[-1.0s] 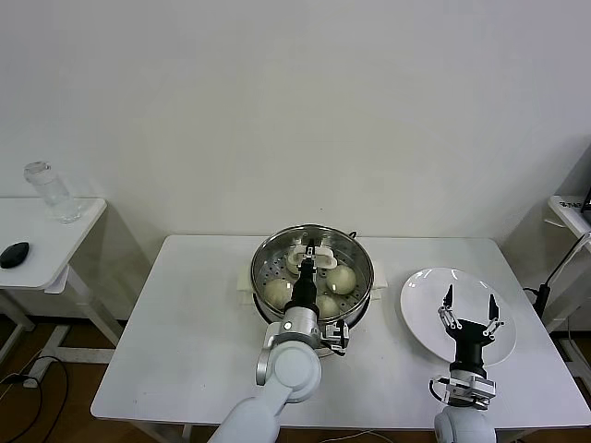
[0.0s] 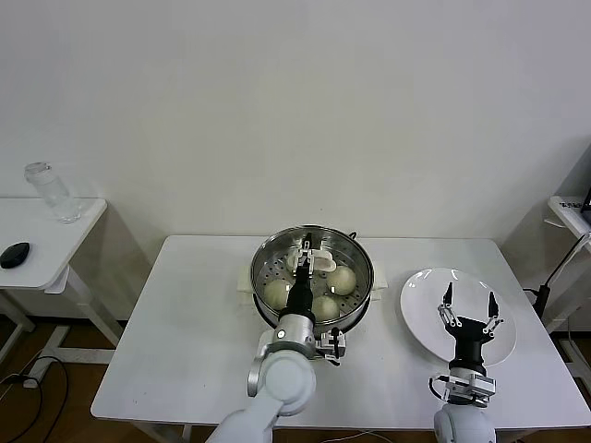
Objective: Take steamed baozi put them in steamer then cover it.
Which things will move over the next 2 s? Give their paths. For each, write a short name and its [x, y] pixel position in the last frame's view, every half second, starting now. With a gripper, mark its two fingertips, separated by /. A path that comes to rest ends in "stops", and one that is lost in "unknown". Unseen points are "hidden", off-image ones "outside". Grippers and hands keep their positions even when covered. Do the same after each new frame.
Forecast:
robot's left gripper: [309, 237]/[309, 258] [290, 228]/[299, 256] [217, 205]/[254, 226] [176, 245]/[215, 255] [173, 270]/[211, 279]
robot's right gripper: [496, 295]/[455, 285] [494, 292]/[453, 283] [494, 293]/[453, 284] [488, 298]/[449, 288] [485, 304]/[446, 294]

